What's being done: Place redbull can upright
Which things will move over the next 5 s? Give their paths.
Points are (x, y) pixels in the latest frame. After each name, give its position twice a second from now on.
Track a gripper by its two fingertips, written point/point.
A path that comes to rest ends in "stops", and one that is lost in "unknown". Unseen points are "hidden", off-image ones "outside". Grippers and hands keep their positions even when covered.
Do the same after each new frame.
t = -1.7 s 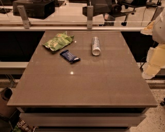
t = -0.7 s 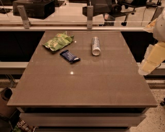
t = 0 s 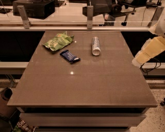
robot gripper with yellow fingers: (135, 63)/(149, 30) (127, 55)/(151, 31) (119, 46)/(153, 32) (111, 39)/(148, 32) (103, 36)/(139, 33) (97, 35)/(131, 34) (95, 33)/(129, 33) (92, 31)/(124, 33) (88, 33)/(120, 36) (83, 37)/(114, 40) (81, 40)/(112, 43)

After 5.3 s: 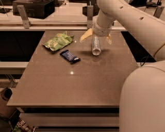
robot gripper with yellow fingers: (81, 41)/(111, 44) (81, 41)/(111, 43) (81, 42)/(111, 42) (83, 43)/(112, 41) (85, 43)/(114, 40) (84, 43)/(114, 40) (82, 43)/(111, 40) (82, 44)/(108, 42) (87, 46)/(101, 45) (89, 48)/(99, 46) (88, 48)/(98, 46)

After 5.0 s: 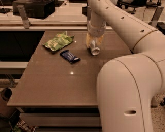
silver and blue Red Bull can: (94, 46) (94, 46) (96, 46) (98, 45) (100, 43) (103, 41) (108, 38) (112, 35) (116, 32) (119, 30) (121, 28)
robot gripper with yellow fingers: (88, 48)/(98, 46) (89, 48)/(99, 46) (90, 48)/(101, 46) (92, 46)/(103, 44) (95, 44)/(105, 43) (98, 42)/(108, 41) (103, 38)/(113, 38) (107, 35)/(117, 36) (111, 32)/(120, 33) (113, 30)/(122, 31) (116, 27)/(124, 29)

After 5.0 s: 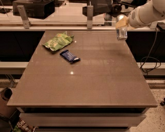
silver and blue Red Bull can: (121, 28) (123, 26) (122, 25) (120, 23) (118, 22) (112, 23) (107, 27) (103, 30) (103, 31) (104, 32) (106, 31)
robot gripper with yellow fingers: (116, 27)/(124, 29) (118, 26)/(125, 27) (117, 24)/(123, 25) (115, 24)/(121, 23) (113, 23)/(119, 22) (107, 24)/(113, 23) (102, 28)/(108, 26) (99, 30)/(105, 29) (98, 32)/(104, 30) (100, 32)/(106, 30) (101, 32)/(107, 30)

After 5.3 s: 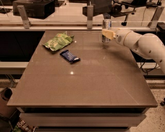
silver and blue Red Bull can: (106, 31) (102, 32) (101, 34) (101, 35) (100, 35) (100, 35) (99, 35) (99, 34) (98, 34) stops
robot gripper with yellow fingers: (102, 32)/(108, 30) (98, 33)/(104, 31) (97, 34)/(102, 32) (96, 35)/(102, 32) (96, 36)/(102, 33) (96, 36)/(101, 33) (95, 36)/(101, 34) (94, 37)/(100, 34) stops

